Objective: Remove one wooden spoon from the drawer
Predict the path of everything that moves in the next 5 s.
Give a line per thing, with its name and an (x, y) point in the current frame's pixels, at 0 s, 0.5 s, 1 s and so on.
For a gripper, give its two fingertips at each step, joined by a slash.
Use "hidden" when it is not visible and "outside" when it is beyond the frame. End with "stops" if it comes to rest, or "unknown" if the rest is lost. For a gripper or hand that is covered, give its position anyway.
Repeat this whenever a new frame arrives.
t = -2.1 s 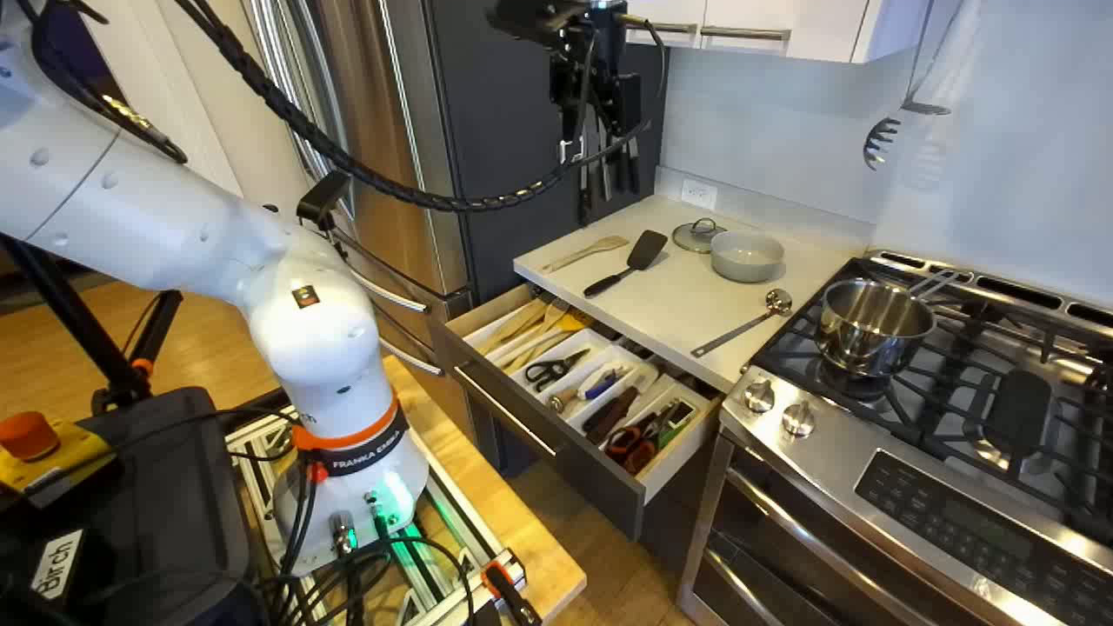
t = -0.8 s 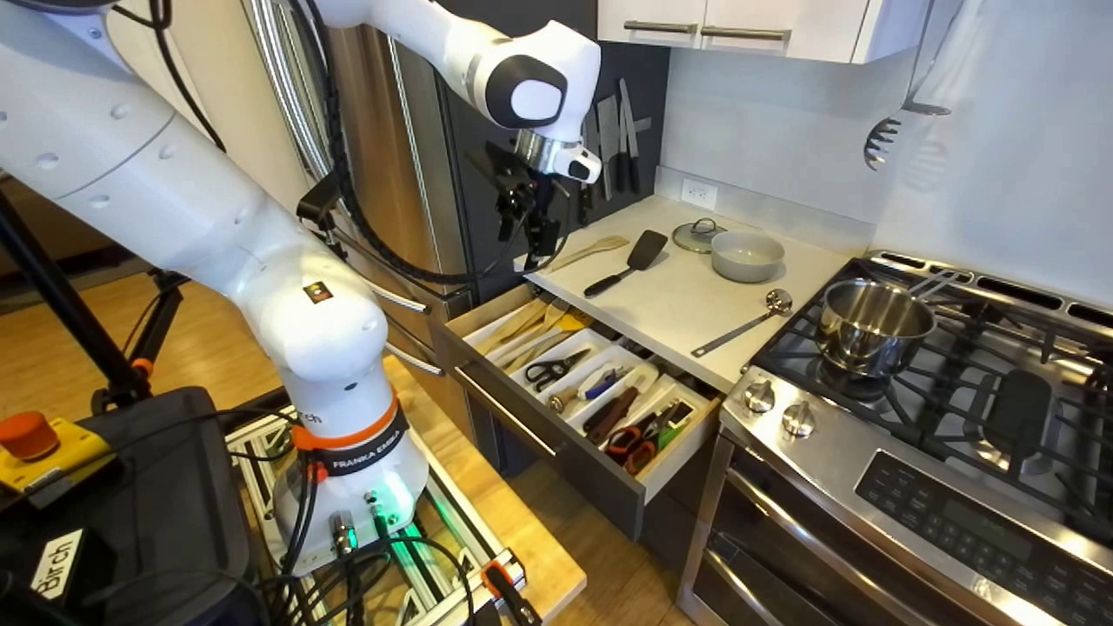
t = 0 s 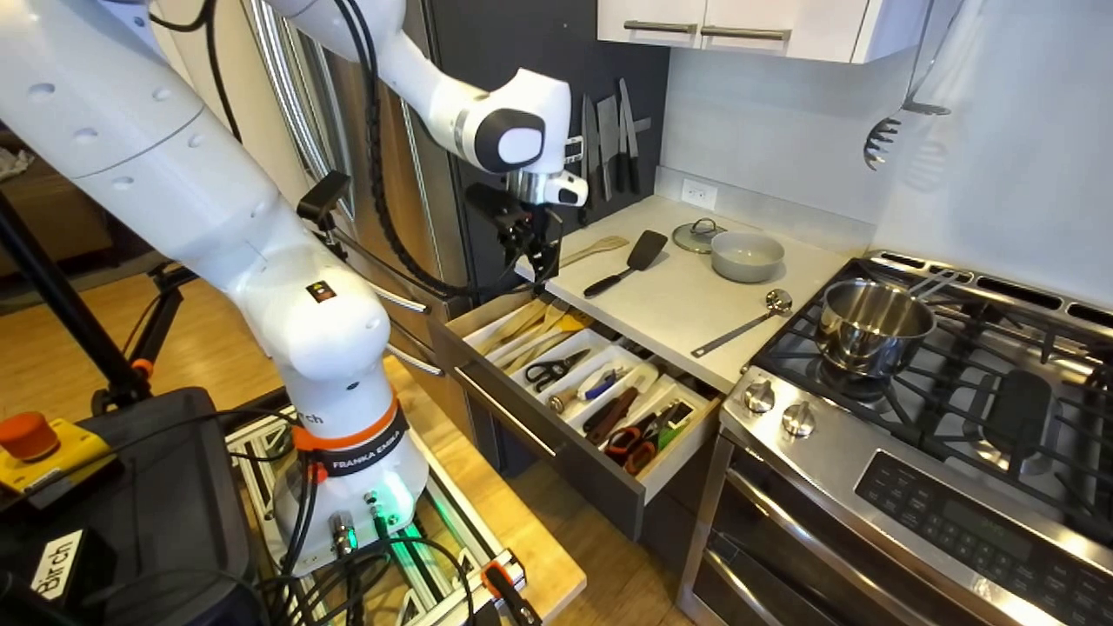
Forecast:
yellow-headed spatula with wooden handle: (544, 341) (544, 341) (544, 341) (544, 341) (544, 341) (544, 340) (542, 335) (534, 334) (530, 349) (521, 363) (515, 367)
gripper: (539, 291)/(512, 270) (529, 333)/(502, 314) (532, 345)/(507, 326) (556, 347)/(532, 330) (553, 341)/(536, 329) (545, 339)/(540, 335) (547, 334)/(544, 331) (542, 328)/(539, 324) (526, 350)/(525, 345) (548, 350)/(548, 345) (552, 338)/(550, 328)

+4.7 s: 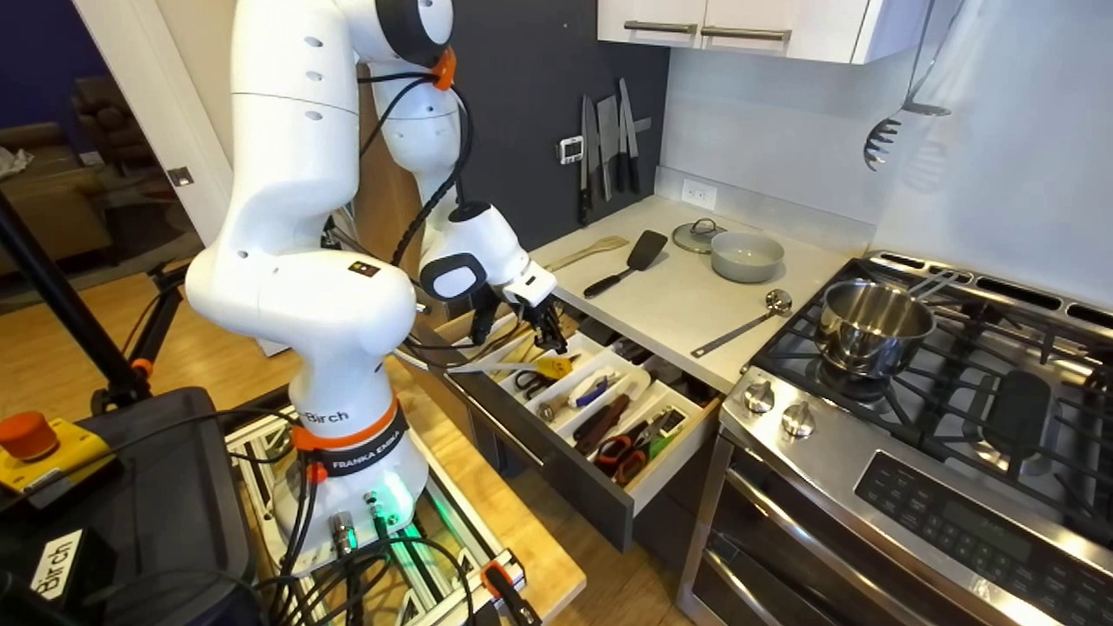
yellow-headed spatula with wooden handle: (515, 367) (515, 367) (515, 367) (515, 367) (515, 367) (516, 366) (516, 365) (518, 346) (515, 318) (540, 301) (589, 300)
gripper: (562, 351)/(562, 345) (536, 314)/(530, 297) (496, 308)/(488, 280) (491, 371)/(488, 342) (498, 374)/(491, 347) (509, 373)/(501, 355) (509, 371)/(506, 366) (513, 345)/(511, 340) (507, 313)/(506, 308) (526, 301)/(525, 295) (584, 313)/(581, 308)

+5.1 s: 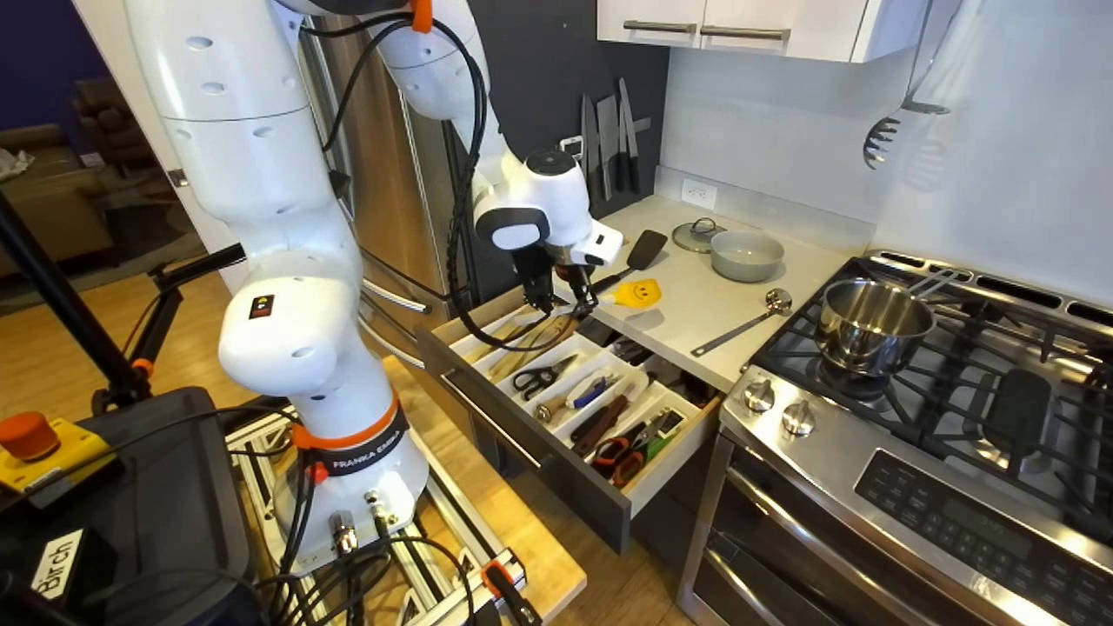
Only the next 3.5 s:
yellow-headed spatula with wooden handle: (596, 301) (639, 290) (670, 304) (670, 289) (669, 281) (674, 290) (681, 303) (682, 308)
gripper: (587, 313)/(584, 308) (627, 307)/(623, 302) (665, 323)/(659, 319) (666, 296)/(661, 292) (664, 292)/(660, 288) (667, 293)/(665, 288) (673, 294)/(668, 279) unknown

